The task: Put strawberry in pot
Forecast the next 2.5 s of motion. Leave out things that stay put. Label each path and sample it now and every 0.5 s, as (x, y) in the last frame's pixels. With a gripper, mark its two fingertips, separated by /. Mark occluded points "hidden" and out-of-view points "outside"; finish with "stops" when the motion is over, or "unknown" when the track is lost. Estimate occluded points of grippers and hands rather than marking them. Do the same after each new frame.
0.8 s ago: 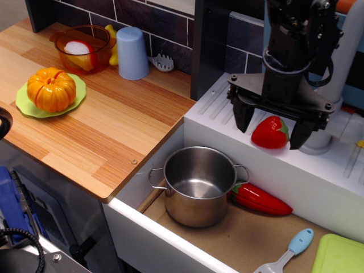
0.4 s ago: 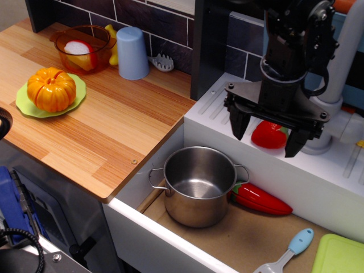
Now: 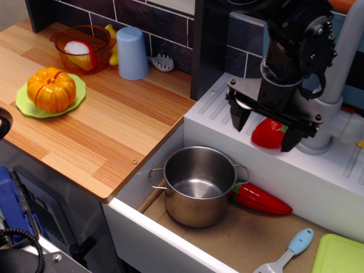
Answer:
red toy strawberry: (271, 133) (271, 133) (270, 132) (266, 128) (242, 123) (219, 120)
black robot gripper: (238, 131)/(284, 151) (239, 128)/(281, 151) (247, 132)/(284, 151) (251, 129)/(285, 144) (228, 125)/(261, 140) (204, 122)/(237, 139)

